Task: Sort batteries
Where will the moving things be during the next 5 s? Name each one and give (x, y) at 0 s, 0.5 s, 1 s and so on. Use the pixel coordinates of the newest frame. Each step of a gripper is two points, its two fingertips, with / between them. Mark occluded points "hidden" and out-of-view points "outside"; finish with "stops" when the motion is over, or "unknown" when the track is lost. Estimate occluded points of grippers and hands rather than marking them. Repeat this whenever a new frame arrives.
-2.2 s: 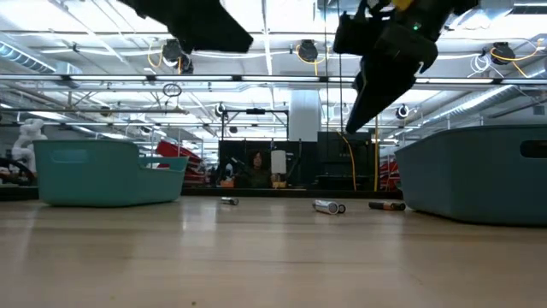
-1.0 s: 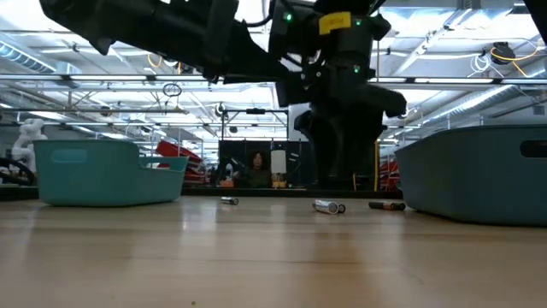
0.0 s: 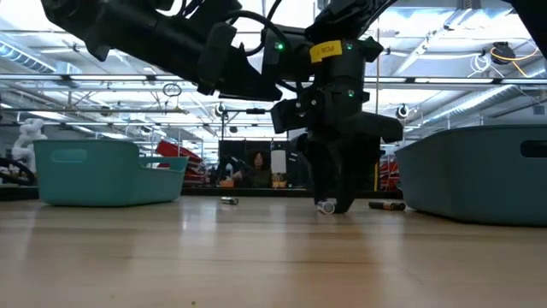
black and copper battery: (333, 207) (333, 207) (335, 207) (374, 151) (412, 117) hidden hidden hidden hidden hidden hidden
robot's left gripper: (278, 87)/(284, 84) (278, 88)/(283, 86) (277, 87)/(283, 85) (282, 73)/(288, 69) (281, 78)/(287, 74) (280, 80)/(286, 75) (279, 84)/(285, 79) (236, 109)/(238, 111) (198, 106)/(200, 107) (189, 105)/(190, 107) (189, 106)/(189, 109)
robot's right gripper: (343, 218)/(323, 212) (352, 221)/(335, 216) (347, 220)/(336, 216) (369, 166)/(358, 164) (432, 114)/(420, 120) (432, 115)/(416, 121) (372, 158)/(366, 161) (372, 188)/(367, 188) (382, 205)/(376, 203) (378, 206)/(370, 205) (377, 193)/(366, 191)

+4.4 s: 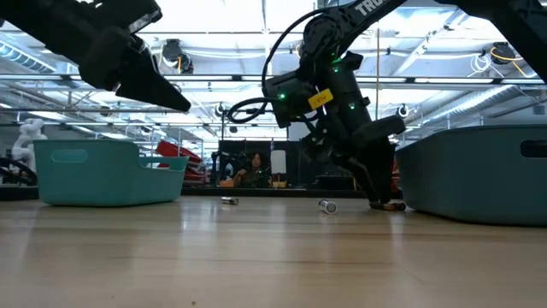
black and copper battery: (382, 205) (382, 205) (382, 205) (382, 205) (382, 205) (382, 205) (376, 204) (382, 181) (449, 97) hidden hidden
blue-grey plastic bin: (480, 175) (485, 175) (490, 175) (493, 175) stops
robot's right gripper: (386, 204)/(376, 203) (374, 203)/(365, 201) (377, 192)/(360, 190) (419, 188)/(394, 188) (395, 198)/(388, 196) (373, 200)/(377, 198) (379, 216)/(381, 214) (359, 176)/(359, 176) (459, 101)/(459, 102) (436, 106)/(431, 109) (401, 181)/(407, 179)

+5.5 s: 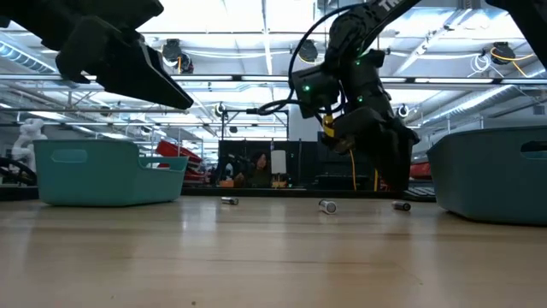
black and copper battery: (401, 205) (387, 204) (366, 201) (384, 134) (427, 76) hidden hidden hidden hidden hidden hidden
silver battery: (327, 207) (327, 207) (327, 207) (327, 207) (327, 207) (327, 207) (327, 207) (327, 207) (317, 190) (306, 173) (281, 142)
robot's left gripper: (193, 102)/(189, 104) (190, 108)/(185, 110) (190, 108)/(185, 110) (187, 112)/(182, 115) (187, 112)/(183, 114) (195, 111)/(192, 110) (214, 125)/(214, 123) (209, 121)/(208, 118) (209, 119)/(208, 117) (207, 122)/(205, 121) (199, 99)/(195, 99)
robot's right gripper: (396, 191)/(405, 191) (403, 215)/(409, 213) (380, 207)/(380, 207) (396, 140)/(396, 140) (497, 88)/(496, 89) (502, 105)/(497, 109) (326, 97)/(333, 104) (321, 177)/(333, 180) (323, 200)/(336, 202) (333, 216)/(336, 215) (275, 136)/(275, 136)

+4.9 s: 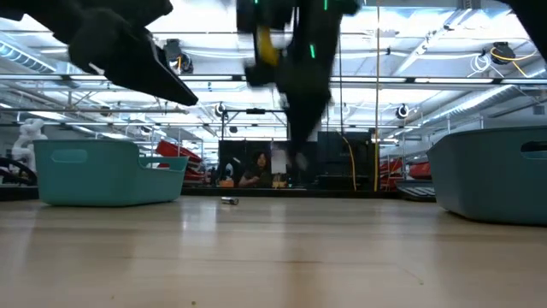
silver battery: (297, 159) (238, 99) (223, 84) (192, 96) (132, 125) hidden hidden hidden hidden hidden hidden
silver battery: (230, 201) (230, 201) (230, 201) (230, 201) (230, 201) (230, 201) (230, 201) (230, 201) (230, 201) (225, 182) hidden
robot's left gripper: (198, 100)/(195, 100) (208, 86)/(202, 87) (218, 78)/(216, 75) (211, 90)/(210, 90) (120, 121)/(119, 123) (162, 99)/(162, 99) (225, 150)/(217, 157) (233, 184)/(225, 191) (232, 206)/(223, 211) (219, 176)/(218, 176) (144, 143)/(142, 145)
robot's right gripper: (295, 165)/(296, 165) (244, 105)/(244, 105) (225, 90)/(225, 90) (228, 93)/(234, 93) (277, 110)/(280, 105) (292, 48)/(301, 47) (339, 48)/(346, 52) (362, 92)/(366, 91) (359, 90)/(362, 90) (356, 92)/(361, 91) (361, 94)/(366, 94)

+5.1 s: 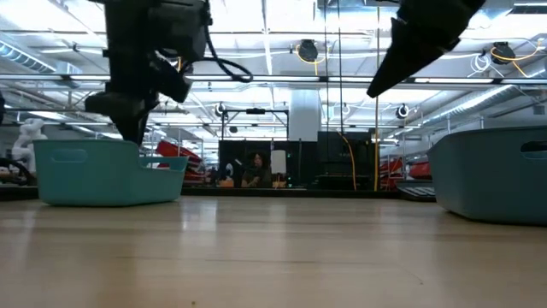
robot's left gripper: (139, 145)/(136, 148) (155, 108)/(153, 111) (164, 87)/(164, 84) (160, 76)/(158, 70) (161, 74)/(160, 70) (149, 94)/(149, 87) (146, 110)/(147, 103) stops
robot's right gripper: (366, 95)/(371, 95) (361, 76)/(368, 81) (334, 22)/(337, 28) (362, 58)/(362, 58) (391, 72)/(391, 72) (395, 71)/(395, 71) (394, 78)/(394, 78) stops

